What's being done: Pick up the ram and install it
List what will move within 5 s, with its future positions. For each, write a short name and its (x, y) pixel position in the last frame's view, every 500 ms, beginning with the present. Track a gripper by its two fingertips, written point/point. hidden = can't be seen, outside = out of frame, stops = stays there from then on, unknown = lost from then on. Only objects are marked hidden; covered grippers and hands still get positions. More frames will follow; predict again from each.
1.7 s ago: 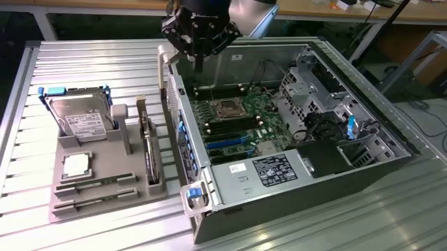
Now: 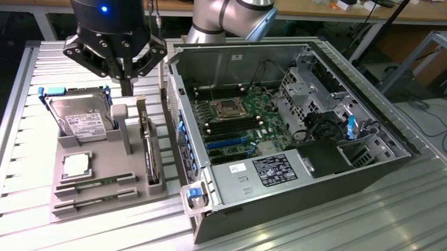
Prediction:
gripper: (125, 93)/(125, 93) (107, 98)/(107, 98) (81, 102)/(81, 102) (81, 102)/(81, 102) (81, 102)/(81, 102) (81, 123)/(81, 123) (84, 147)/(83, 147) (89, 154)/(88, 154) (92, 158)/(88, 160) (97, 161)/(85, 166) (100, 162)/(84, 172)

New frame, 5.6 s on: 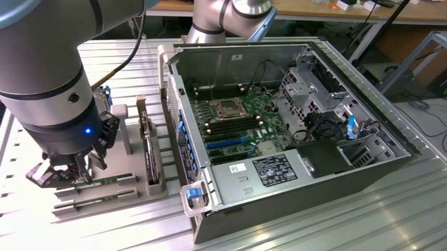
gripper: (100, 167)/(87, 179) (100, 171)/(90, 184) (99, 173)/(92, 187) (99, 177)/(94, 191) (99, 180)/(96, 193) (98, 184)/(97, 198) (100, 191)/(99, 205) (100, 194)/(100, 207) (101, 195)/(101, 208) (101, 195)/(101, 208) (101, 199)/(101, 204)

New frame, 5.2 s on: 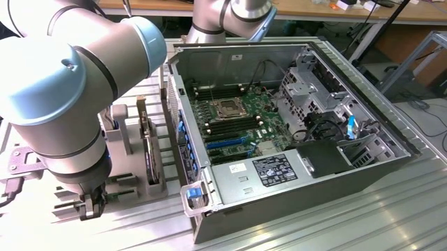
green RAM stick: (95, 201) (95, 201) (93, 196) (90, 189) (85, 183) (78, 171) (87, 159) (109, 150) (130, 140) (155, 133) (181, 127)
gripper: (101, 200)/(101, 203) (100, 200)/(101, 202) (98, 196)/(98, 199) (94, 190)/(94, 192) (90, 184)/(90, 186) (85, 173)/(85, 175) (99, 157)/(99, 160) (118, 151)/(119, 153) (139, 139)/(139, 141) (164, 133)/(164, 135) (185, 129)/(185, 131)

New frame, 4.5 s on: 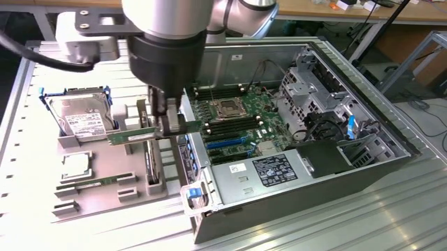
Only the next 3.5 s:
green RAM stick: (155, 133) (181, 127) (199, 116) (217, 108) (234, 100) (247, 93) (250, 89) (250, 86)
gripper: (164, 133)/(164, 135) (185, 129)/(185, 131) (199, 120)/(200, 122) (216, 107)/(217, 109) (233, 102)/(234, 103) (245, 96)/(246, 97) (249, 89)/(250, 90) (249, 87)/(250, 88)

